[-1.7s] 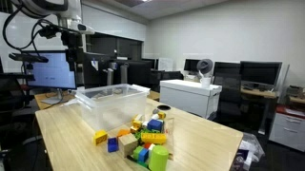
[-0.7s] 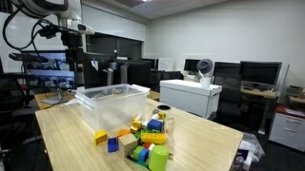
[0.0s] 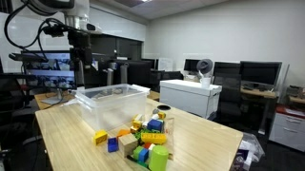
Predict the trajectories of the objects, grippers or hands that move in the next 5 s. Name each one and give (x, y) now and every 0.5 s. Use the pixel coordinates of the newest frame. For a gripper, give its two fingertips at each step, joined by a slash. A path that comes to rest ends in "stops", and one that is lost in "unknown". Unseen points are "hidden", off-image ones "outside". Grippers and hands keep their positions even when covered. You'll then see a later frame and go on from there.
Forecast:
gripper: (86, 74)/(77, 72) (104, 79)/(89, 74) (122, 92)/(104, 86) (145, 120)/(124, 113) (162, 138)/(144, 129) (169, 151)/(149, 140) (168, 169)/(147, 155) (163, 143)/(145, 134) (159, 139)/(139, 129) (158, 138)/(139, 130) (154, 149)/(137, 142)

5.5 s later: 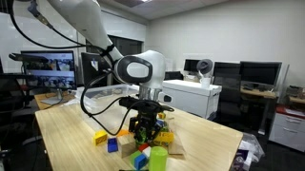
green toy car: (142, 139) (138, 128) (134, 117) (130, 106) (133, 99) (122, 88) (121, 111) stops
gripper: (146, 148)/(139, 145) (136, 141)/(133, 140) (133, 125)/(130, 124) (135, 113)/(132, 112) (140, 105)/(136, 105) (128, 90)/(125, 90) (130, 90)/(121, 90) (146, 95)/(128, 93) (151, 106)/(132, 103) (152, 113)/(133, 111) (163, 116)/(144, 116)

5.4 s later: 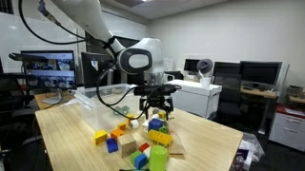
large blue cube: (156, 125) (156, 125) (156, 125) (156, 125) (154, 125) (151, 125) (151, 124) (156, 106) (152, 83) (136, 88) (119, 113)
gripper: (166, 120)/(148, 119) (164, 121)/(147, 120) (163, 122)/(145, 120) (169, 120)/(152, 118) (160, 124)/(144, 120) (156, 127)/(140, 123) (154, 131)/(139, 126) (162, 114)/(146, 113) (160, 82)/(144, 84) (137, 77)/(122, 79) (130, 84)/(114, 85)

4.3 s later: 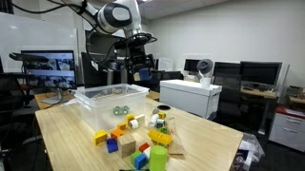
large blue cube: (145, 75) (126, 103) (115, 113) (113, 114) (113, 114) (113, 114) (113, 114) hidden hidden hidden (113, 114)
gripper: (149, 76)/(135, 78) (130, 82)/(114, 83) (135, 86)/(118, 87) (144, 96)/(123, 95) (139, 112)/(116, 110) (137, 119)/(115, 121) (128, 125)/(109, 131) (120, 128)/(103, 137) (120, 128)/(105, 139) (119, 131)/(104, 142) (122, 130)/(109, 141)

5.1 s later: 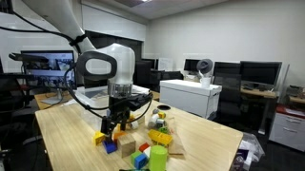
dark blue toy brick: (110, 146) (112, 146) (120, 143) (124, 142) (127, 137) (134, 126) (139, 101) (132, 91) (128, 112) stops
large wooden cube: (126, 145) (127, 145) (132, 145) (136, 147) stops
orange toy brick: (119, 136) (120, 136) (126, 135) (138, 137) (140, 137) (142, 137) stops
gripper: (122, 131)/(109, 141) (123, 132)/(110, 143) (127, 136)/(119, 142) (127, 139)/(126, 139) (129, 136)/(128, 136) (137, 124)/(136, 125) (143, 98)/(143, 98) (130, 74)/(130, 75) (128, 72)/(121, 75) (146, 83)/(127, 88) (146, 111)/(121, 112)

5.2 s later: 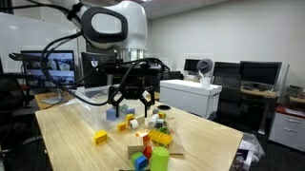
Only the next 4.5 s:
large blue cube: (113, 114) (113, 114) (113, 114) (113, 113) (111, 113) (108, 113) stops
large wooden cube: (136, 147) (138, 144) (139, 141) (139, 136) (131, 126) (123, 116) (119, 111) stops
gripper: (145, 117)/(119, 117) (147, 139)/(121, 140) (141, 145)/(125, 147) (151, 127)/(138, 129) (135, 75)/(125, 78) (120, 76)/(104, 79) (149, 84)/(130, 87) (166, 117)/(144, 116) (171, 121)/(149, 123) (163, 127)/(144, 131)

